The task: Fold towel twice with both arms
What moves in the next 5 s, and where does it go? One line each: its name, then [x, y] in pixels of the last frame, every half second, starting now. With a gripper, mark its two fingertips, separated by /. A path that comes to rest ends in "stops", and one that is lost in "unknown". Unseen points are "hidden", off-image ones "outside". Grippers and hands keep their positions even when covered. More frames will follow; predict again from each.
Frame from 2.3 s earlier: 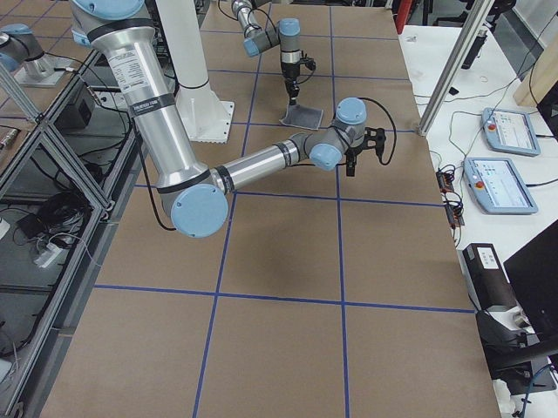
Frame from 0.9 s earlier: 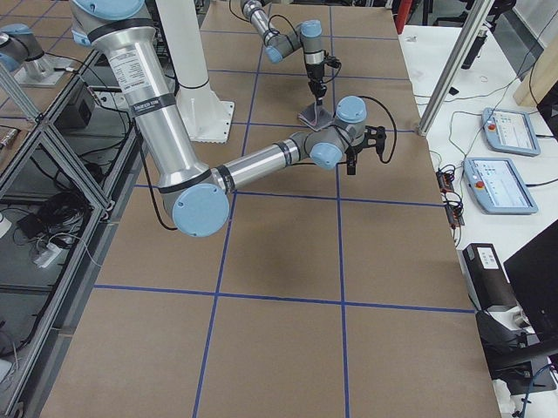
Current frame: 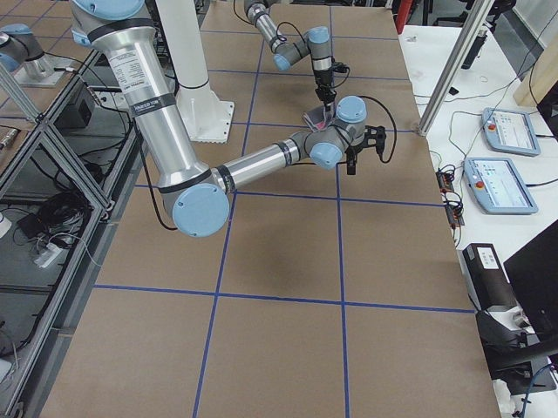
robot's left gripper: [327, 109]/[327, 109] [331, 109]/[331, 109] [330, 111]/[336, 113] [337, 102]/[351, 103] [343, 92]/[357, 93] [345, 70]/[355, 73] [347, 60]/[357, 63] stops
robot's right gripper: [353, 149]/[352, 171] [353, 148]/[352, 170] [353, 150]/[352, 172] [352, 150]/[351, 172] [346, 138]/[345, 159] [336, 112]/[333, 132] [322, 103]/[320, 112] [321, 107]/[321, 107] [328, 111]/[328, 111] [343, 120]/[343, 120] [354, 120]/[354, 120]

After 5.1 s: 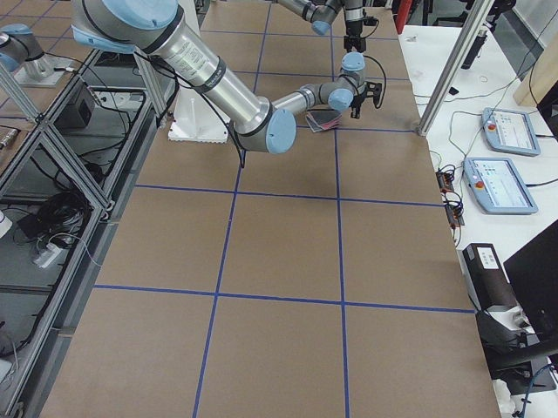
grey and pink towel: [322, 119] [322, 119] [322, 119] [322, 119] [323, 120] [323, 120] [324, 124] [325, 128] stops
robot's left gripper: [348, 57]/[358, 59] [348, 57]/[358, 59] [348, 57]/[358, 59] [348, 57]/[358, 60] [348, 57]/[358, 60] [348, 57]/[358, 60] [348, 58]/[358, 60] [348, 58]/[357, 60] [348, 58]/[357, 60] [352, 52]/[360, 54] [360, 21]/[362, 27]
robot's right gripper: [357, 116]/[357, 116] [343, 112]/[343, 115] [332, 112]/[330, 124] [324, 115]/[323, 124] [320, 119]/[320, 127] [321, 121]/[321, 122] [324, 122]/[324, 122] [322, 131]/[322, 131] [332, 126]/[331, 134] [357, 127]/[354, 147] [375, 174]/[381, 196]

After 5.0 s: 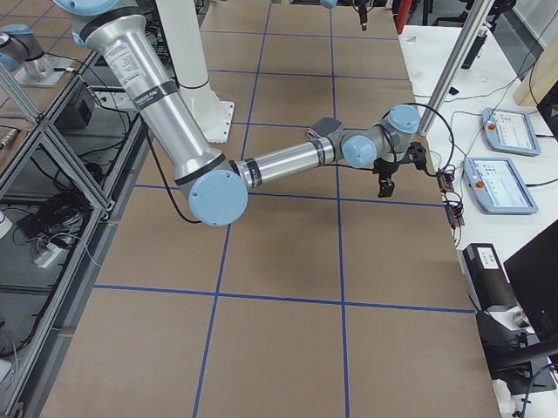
robot's left gripper: [360, 21]/[362, 27] outside outside outside outside outside outside stops
robot's right gripper: [376, 175]/[381, 197] [375, 228]/[388, 253] [349, 268]/[360, 297] [320, 288]/[327, 318] [311, 281]/[314, 311] [310, 275]/[312, 306] [309, 274]/[311, 305] [306, 278]/[307, 309] [301, 264]/[300, 295] stops

